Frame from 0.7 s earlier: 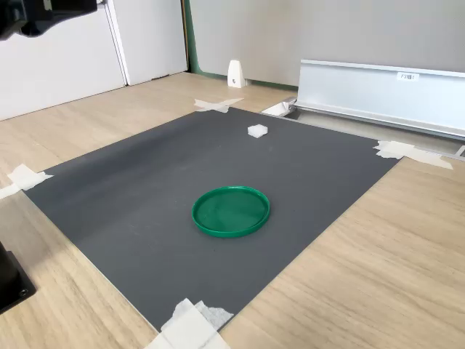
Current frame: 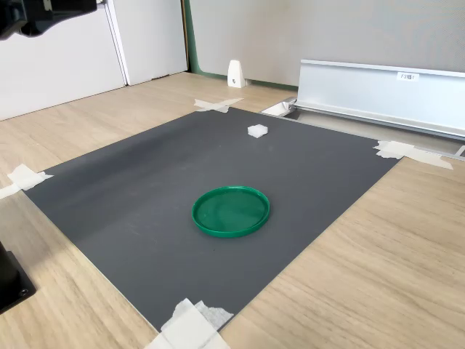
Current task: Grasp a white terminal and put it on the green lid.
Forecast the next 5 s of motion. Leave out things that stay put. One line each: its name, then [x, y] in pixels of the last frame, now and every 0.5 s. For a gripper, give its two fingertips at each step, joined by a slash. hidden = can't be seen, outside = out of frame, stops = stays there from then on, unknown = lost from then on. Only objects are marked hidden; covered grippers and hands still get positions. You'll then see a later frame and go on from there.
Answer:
gripper: outside [95, 8]/[95, 8] [130, 31]/[130, 31] outside outside [223, 4]/[226, 5] [226, 0]/[269, 5] [237, 18]/[278, 24] [239, 72]/[278, 78] [237, 113]/[273, 119] [238, 128]/[273, 135]

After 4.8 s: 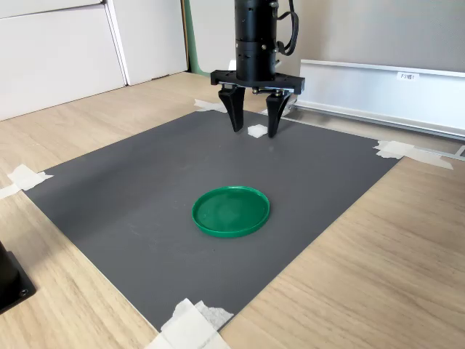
white terminal block: [257, 131] [256, 109] [254, 88] [222, 88] [216, 146] [226, 189] [230, 201] [233, 210] stops
gripper: [238, 126]/[274, 132] [241, 129]/[272, 134] [246, 114]/[267, 115] [218, 50]/[249, 47] [204, 162]/[240, 163] [207, 190]/[240, 191] [218, 205]/[251, 206] [204, 192]/[265, 193] outside outside [92, 11]/[92, 11]

